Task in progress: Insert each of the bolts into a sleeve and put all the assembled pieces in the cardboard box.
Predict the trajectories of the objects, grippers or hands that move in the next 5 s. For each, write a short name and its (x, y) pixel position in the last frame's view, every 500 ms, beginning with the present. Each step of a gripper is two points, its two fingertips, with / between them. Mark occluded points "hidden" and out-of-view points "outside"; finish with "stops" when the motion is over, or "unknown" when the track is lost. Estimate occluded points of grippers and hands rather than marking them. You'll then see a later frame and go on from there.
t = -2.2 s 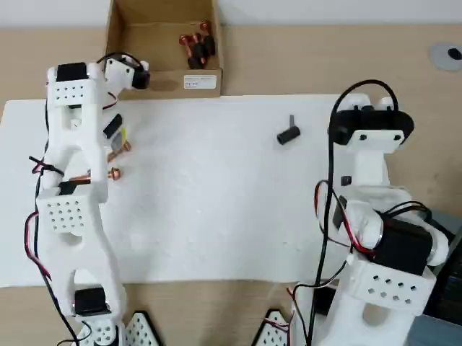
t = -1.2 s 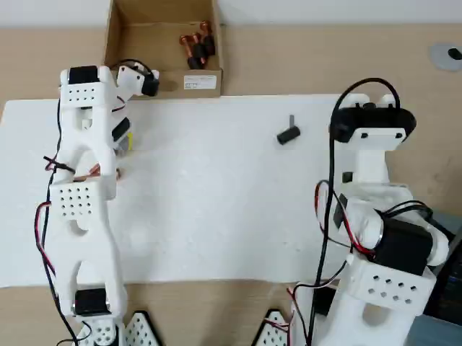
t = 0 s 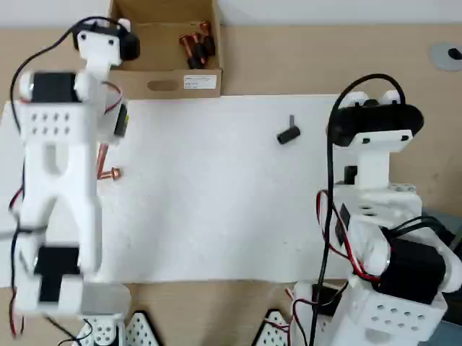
copper bolt: (103, 151) (103, 182) (109, 184) (115, 185) (145, 179) (174, 172) (186, 183) (198, 194) (208, 203) (215, 207) (231, 200)
black sleeve: (351, 174) (346, 196) hidden hidden hidden (211, 203) (212, 203) (214, 203) (215, 203) hidden hidden
left gripper: (100, 133)/(110, 134) (98, 161)/(109, 162) (97, 169)/(108, 167) (101, 175)/(112, 169) (127, 168)/(139, 161) (154, 161)/(167, 154) (166, 173)/(179, 166) (179, 184)/(192, 179) (189, 194)/(204, 190) (195, 198)/(212, 195) (161, 193)/(174, 191)
right gripper: (344, 174)/(359, 174) (337, 191)/(355, 192) (307, 203)/(323, 200) (269, 203)/(284, 195) (237, 206)/(251, 196) (206, 209)/(219, 196) (207, 208)/(219, 195) (207, 207)/(219, 195) (208, 207)/(220, 194) (209, 207)/(220, 194) (224, 204)/(237, 192)

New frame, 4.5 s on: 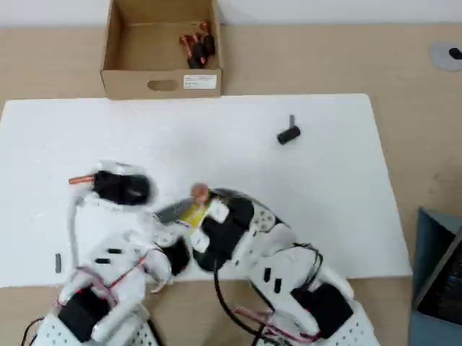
copper bolt: (215, 207) (231, 200) (247, 193) (277, 179) hidden hidden hidden hidden hidden (165, 53) (172, 52)
black sleeve: hidden hidden hidden hidden hidden (258, 79) hidden hidden hidden (168, 62) (175, 61)
left gripper: (195, 198)/(212, 195) (161, 193)/(174, 191) (127, 188)/(135, 187) (110, 194)/(116, 193) stops
right gripper: (209, 207)/(220, 194) (224, 204)/(237, 192) (240, 200)/(254, 190) (268, 186)/(284, 180) (261, 125)/(277, 120) (235, 75)/(249, 69) (195, 58)/(207, 50) (171, 48)/(188, 31) (172, 46)/(197, 20) (185, 45)/(207, 25) (216, 55)/(232, 34)

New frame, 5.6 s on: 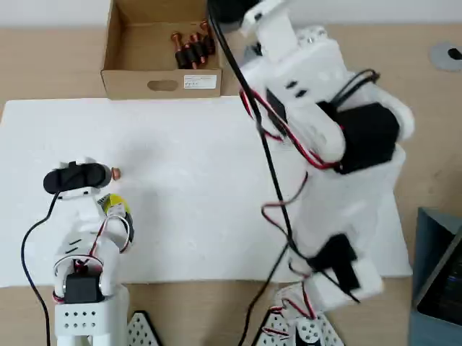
black sleeve: hidden hidden hidden (289, 135) (289, 135) (289, 135) (289, 135) (290, 136) (291, 136) (289, 132) (299, 126)
right gripper: (253, 66)/(263, 45) (258, 89)/(278, 71) (264, 112)/(294, 98) (267, 128)/(307, 119) (274, 135)/(306, 120) (275, 136)/(301, 123) (278, 137)/(300, 126) (281, 138)/(299, 128) (284, 140)/(298, 130) (282, 136)/(297, 126) (291, 129)/(307, 121)

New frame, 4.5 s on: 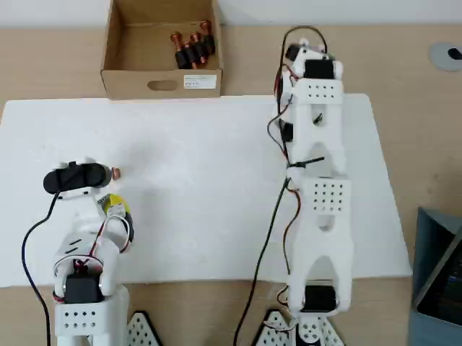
black sleeve: (289, 132) (299, 126) hidden hidden (315, 196) (326, 192) (331, 191) (331, 190) (332, 188) (333, 185) (334, 183)
left gripper: (108, 195)/(114, 194) (108, 195)/(114, 194) (108, 195)/(114, 194) (106, 191)/(112, 190) (88, 179)/(102, 177) (78, 176)/(95, 180) (77, 171)/(92, 182) (80, 167)/(92, 183) (87, 167)/(96, 184) (96, 169)/(102, 183) (102, 168)/(106, 179)
right gripper: (282, 136)/(297, 126) (291, 129)/(307, 121) (300, 158)/(317, 154) (307, 185)/(325, 185) (305, 195)/(323, 197) (316, 191)/(334, 194) (321, 188)/(339, 192) (321, 187)/(339, 192) (322, 185)/(340, 189) (323, 181)/(341, 185) (324, 178)/(342, 182)

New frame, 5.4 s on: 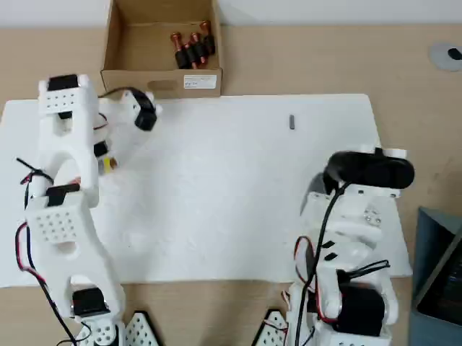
copper bolt: (94, 172) hidden (112, 168) (115, 172) (127, 178) (157, 177) (178, 176) (180, 179) (180, 181) (186, 184) (199, 196)
black sleeve: (333, 182) (316, 189) (308, 189) hidden hidden hidden (203, 198) (204, 199) (204, 199) (204, 199) hidden
left gripper: (101, 162)/(106, 172) (99, 146)/(107, 153) (106, 150)/(117, 152) (106, 159)/(119, 156) (110, 168)/(123, 161) (139, 168)/(152, 160) (158, 166)/(172, 158) (160, 169)/(174, 161) (160, 170)/(175, 162) (167, 173)/(181, 167) (179, 184)/(194, 180)
right gripper: (323, 177)/(341, 182) (306, 179)/(324, 179) (299, 178)/(316, 176) (276, 181)/(292, 176) (238, 195)/(253, 186) (209, 205)/(222, 193) (199, 204)/(211, 190) stops

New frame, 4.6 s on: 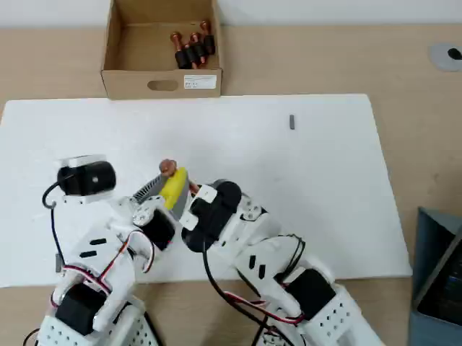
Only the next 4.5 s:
copper bolt: (188, 185) (202, 198) (208, 205) (209, 206) hidden hidden hidden hidden hidden hidden
black sleeve: (204, 199) hidden hidden hidden hidden hidden (255, 82) hidden hidden hidden
left gripper: (168, 174)/(183, 168) (182, 187)/(197, 183) (180, 189)/(202, 190) (153, 174)/(172, 176) (119, 180)/(127, 180) (108, 198)/(114, 197) (110, 204)/(116, 203) stops
right gripper: (199, 205)/(211, 192) (199, 205)/(211, 192) (199, 206)/(211, 193) (199, 207)/(211, 193) (222, 200)/(235, 188) (250, 180)/(266, 172) (252, 118)/(268, 112) (230, 77)/(249, 65) (202, 65)/(226, 44) (174, 53)/(203, 22)

